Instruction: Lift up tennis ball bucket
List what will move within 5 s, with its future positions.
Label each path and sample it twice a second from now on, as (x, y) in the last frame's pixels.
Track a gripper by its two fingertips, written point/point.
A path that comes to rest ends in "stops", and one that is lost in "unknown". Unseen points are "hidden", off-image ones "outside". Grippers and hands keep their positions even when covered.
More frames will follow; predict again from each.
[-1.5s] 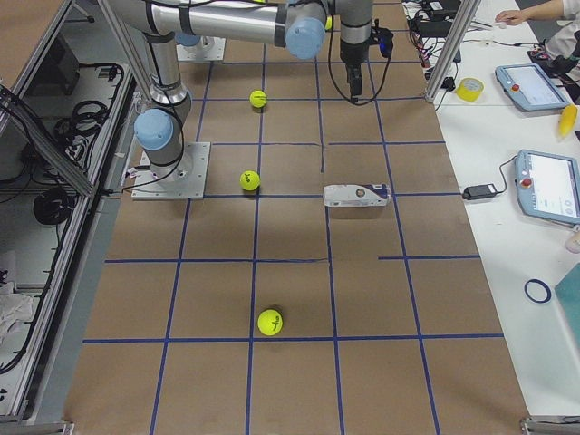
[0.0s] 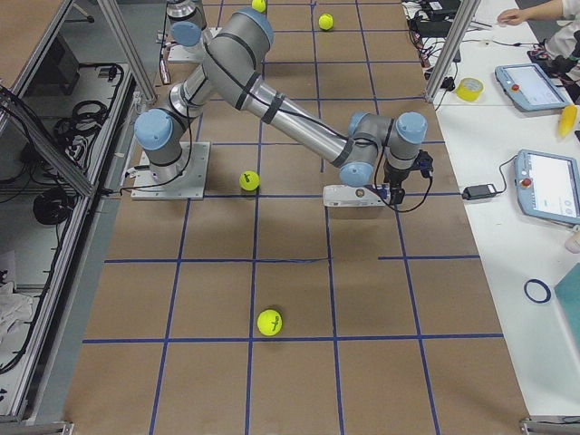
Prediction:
white tennis ball can: (356, 195) (355, 194) (354, 192) (353, 166) (348, 141) (340, 117) (332, 93) (328, 77) stops
robot's right gripper: (386, 184)/(390, 205) (382, 187)/(386, 208) (379, 185)/(383, 203) (376, 153)/(382, 170) (358, 89)/(369, 101) (336, 63)/(351, 68) (322, 58)/(338, 57) (318, 64)/(334, 60) (318, 63)/(338, 59) (333, 57)/(355, 57) (335, 53)/(357, 61)

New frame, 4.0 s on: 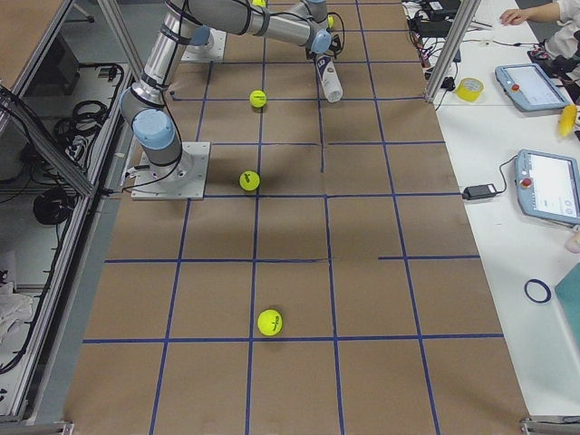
white tennis ball can: (330, 78) (330, 78) (330, 78) (330, 78) (330, 78) (330, 78) (330, 78) (332, 75) (339, 68) (346, 60) (347, 57)
robot's left gripper: outside outside outside (332, 11)/(339, 11) (332, 37)/(339, 36) (328, 52)/(335, 52) (326, 61)/(332, 60) (325, 67)/(330, 67) (336, 61)/(340, 60) (357, 40)/(357, 40) (364, 26)/(365, 26)
robot's right gripper: (319, 63)/(338, 59) (334, 57)/(355, 57) (334, 53)/(356, 61) (320, 48)/(338, 62) (323, 39)/(332, 56) (328, 40)/(330, 58) (325, 52)/(326, 71) (322, 57)/(323, 75) stops

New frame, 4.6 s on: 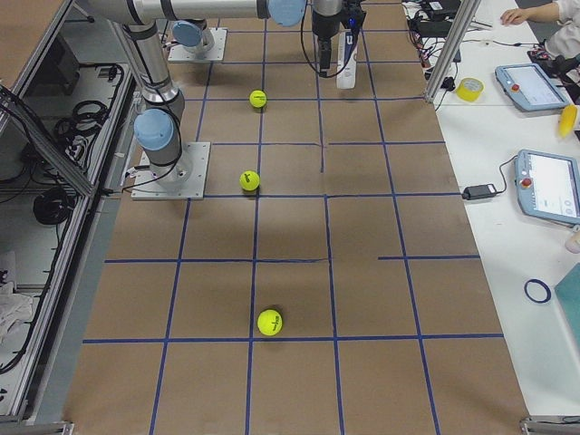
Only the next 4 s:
robot's left gripper: (359, 37)/(359, 37) (363, 26)/(363, 27) (355, 35)/(355, 35) (353, 40)/(352, 41) (351, 41)/(351, 43) (351, 32)/(350, 43) outside/(342, 9) outside outside

